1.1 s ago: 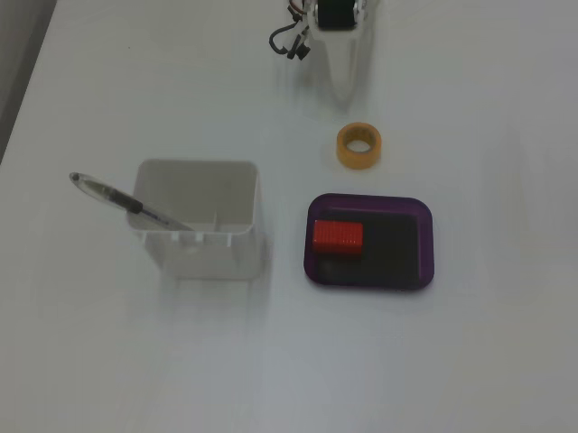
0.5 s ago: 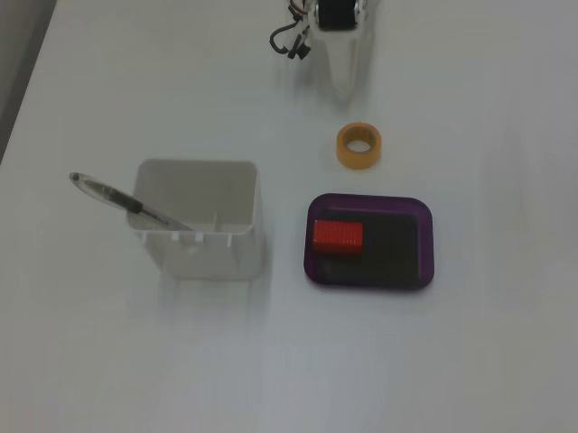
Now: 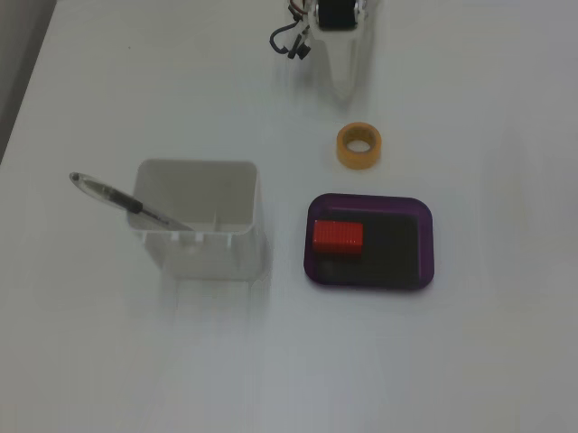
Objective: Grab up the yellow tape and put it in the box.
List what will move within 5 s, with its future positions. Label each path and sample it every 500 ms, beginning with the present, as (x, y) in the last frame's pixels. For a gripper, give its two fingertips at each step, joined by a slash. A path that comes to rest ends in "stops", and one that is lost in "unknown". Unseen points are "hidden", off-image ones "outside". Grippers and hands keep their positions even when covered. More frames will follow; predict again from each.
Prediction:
yellow tape roll: (359, 145) (359, 145) (359, 145) (359, 145) (359, 145) (359, 145) (359, 145) (359, 145) (358, 144) (368, 133) (417, 126)
gripper: (344, 90)/(343, 91) (344, 90)/(344, 90) (344, 90)/(344, 90) (344, 90)/(344, 90) (344, 90)/(344, 90) (346, 76)/(346, 76) (345, 76)/(347, 85) (356, 105)/(360, 122) (357, 126)/(361, 143) (356, 124)/(356, 125) (417, 106)/(417, 106)

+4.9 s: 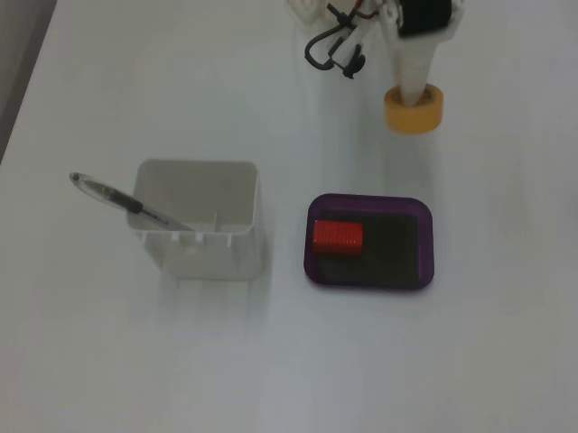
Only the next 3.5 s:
yellow tape roll: (414, 109) (432, 194) (415, 228) (402, 244) stops
gripper: (405, 106)/(405, 106) (430, 177)/(430, 178) (421, 210)/(421, 211) (406, 225)/(406, 225) (414, 217)/(417, 242) (433, 149)/(439, 169) (390, 67)/(394, 88) (356, 53)/(363, 80)

